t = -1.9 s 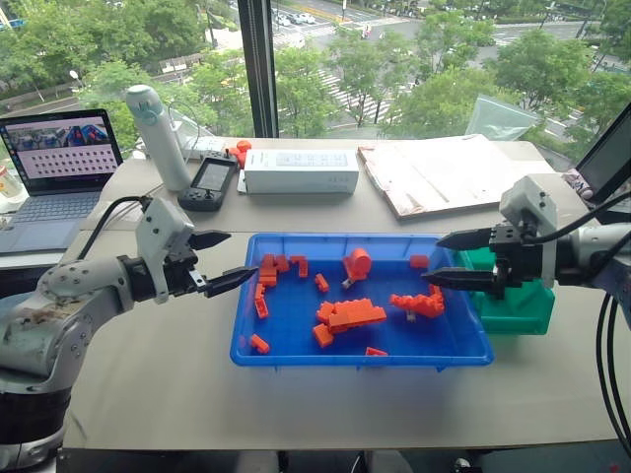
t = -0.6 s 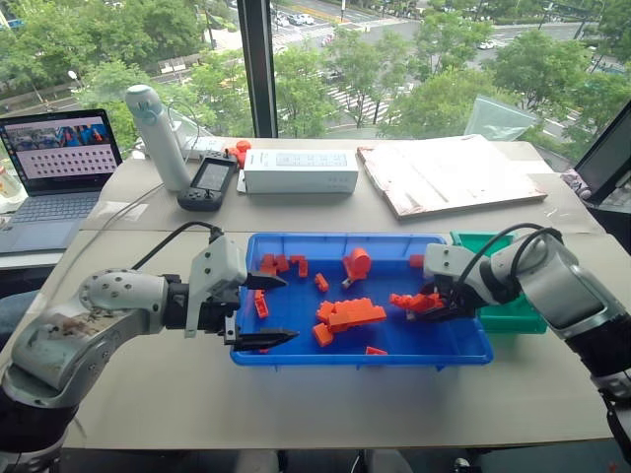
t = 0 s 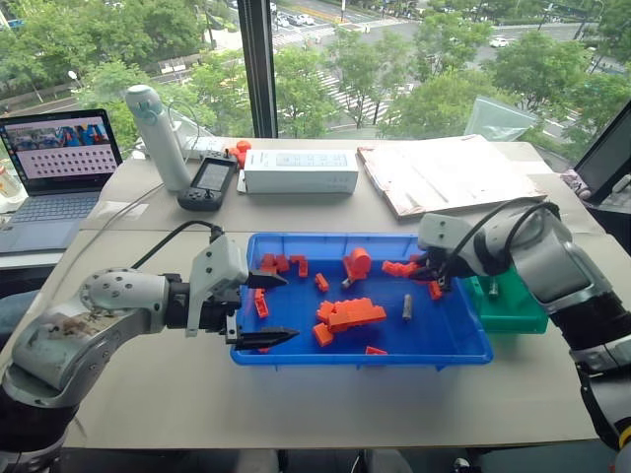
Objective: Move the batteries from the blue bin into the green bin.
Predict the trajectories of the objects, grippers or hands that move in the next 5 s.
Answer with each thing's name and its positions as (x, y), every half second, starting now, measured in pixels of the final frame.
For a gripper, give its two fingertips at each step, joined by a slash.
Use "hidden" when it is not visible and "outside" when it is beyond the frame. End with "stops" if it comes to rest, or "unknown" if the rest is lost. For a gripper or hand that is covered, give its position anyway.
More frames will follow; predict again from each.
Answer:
gray battery: (407, 306) (407, 306) (407, 306) (413, 305) (412, 302) (463, 258) (492, 267) (497, 281) hidden hidden (498, 286)
large orange brick assembly: (355, 314) (355, 314) (355, 314) (355, 314) (355, 314) (355, 314) (353, 314) (353, 314) (353, 314) (356, 309) (373, 289)
small narrow orange brick: (321, 283) (321, 283) (321, 283) (321, 283) (321, 283) (321, 283) (318, 282) (319, 282) (319, 282) (321, 280) (330, 269)
small orange brick: (325, 312) (325, 312) (325, 312) (325, 312) (325, 312) (325, 312) (322, 312) (323, 311) (323, 311) (320, 306) (306, 279)
left gripper: (288, 282)/(300, 332) (289, 281)/(302, 331) (290, 282)/(303, 332) (287, 281)/(299, 331) (286, 281)/(298, 330) (293, 280)/(304, 329) (307, 255)/(321, 305) (287, 265)/(302, 311) (273, 278)/(286, 323) (270, 285)/(283, 330) (272, 284)/(285, 329)
right gripper: (411, 261)/(407, 276) (413, 258)/(408, 276) (406, 278)/(402, 308) (407, 288)/(402, 318) (408, 289)/(403, 315) (460, 246)/(450, 272) (498, 251)/(483, 275) (420, 257)/(415, 293) (363, 272)/(366, 314) (355, 289)/(357, 319) (373, 273)/(374, 296)

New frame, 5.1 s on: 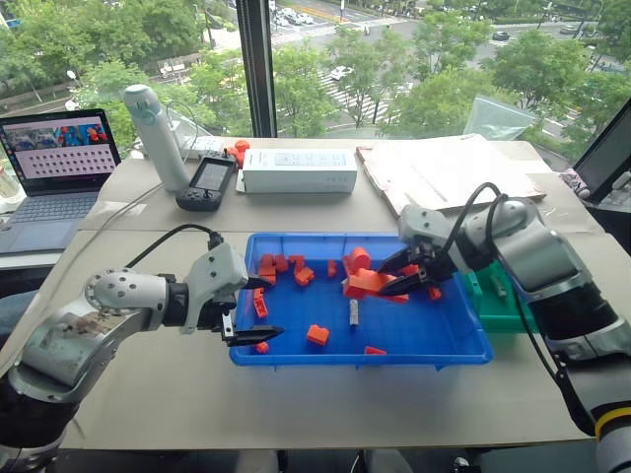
gray battery: (354, 312) (355, 312) (355, 312) (354, 312) (404, 261) (485, 270) (484, 289) hidden (489, 293) (485, 291) hidden
large orange brick assembly: (375, 286) (403, 296) (417, 300) (415, 300) (420, 300) (413, 298) (409, 297) (415, 299) stops
rounded orange block: (359, 261) (359, 261) (359, 261) (358, 261) (363, 261) (355, 260) (352, 259) (362, 259) (376, 255) (387, 270) hidden
left gripper: (272, 284)/(285, 329) (274, 280)/(286, 326) (275, 279)/(287, 327) (273, 284)/(286, 331) (305, 257)/(317, 307) (317, 235)/(331, 282) (286, 250)/(301, 293) (274, 259)/(290, 303) (276, 260)/(293, 303) (286, 251)/(303, 295) (278, 269)/(293, 313)
right gripper: (376, 271)/(377, 293) (368, 271)/(367, 303) (359, 281)/(358, 316) (352, 295)/(351, 325) (408, 249)/(395, 275) (500, 246)/(478, 274) (432, 228)/(412, 257) (370, 243)/(350, 262) (380, 243)/(364, 258) (399, 247)/(381, 275) (354, 257)/(334, 278)

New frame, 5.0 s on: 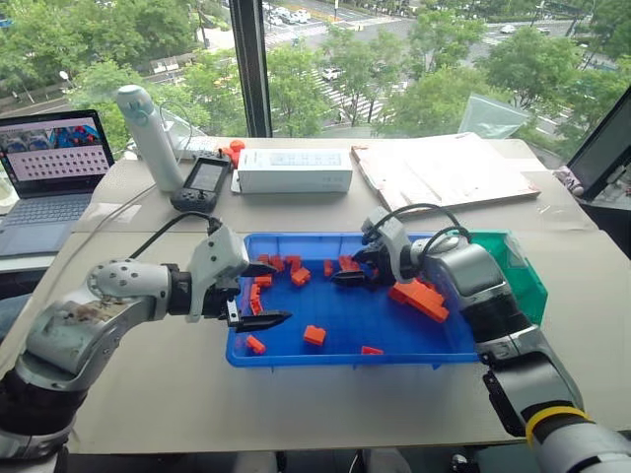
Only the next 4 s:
gray battery: (347, 277) (348, 276) (349, 275) (348, 274) (351, 273) (352, 272) (416, 219) (504, 260) (496, 289)
wide orange brick: (350, 266) (346, 263) (385, 261) (402, 263) hidden hidden (421, 268) (415, 265) (411, 274)
left gripper: (277, 270)/(292, 314) (275, 271)/(289, 316) (283, 266)/(297, 312) (289, 265)/(302, 312) (283, 267)/(295, 313) (281, 269)/(294, 316) (300, 251)/(314, 298) (317, 180)/(342, 221) (289, 187)/(317, 226)
right gripper: (351, 258)/(330, 278) (353, 258)/(334, 272) (396, 254)/(379, 268) (404, 248)/(385, 270) (360, 257)/(342, 281) (352, 262)/(336, 280) (418, 207)/(402, 227) (509, 248)/(486, 264) (520, 214)/(488, 236)

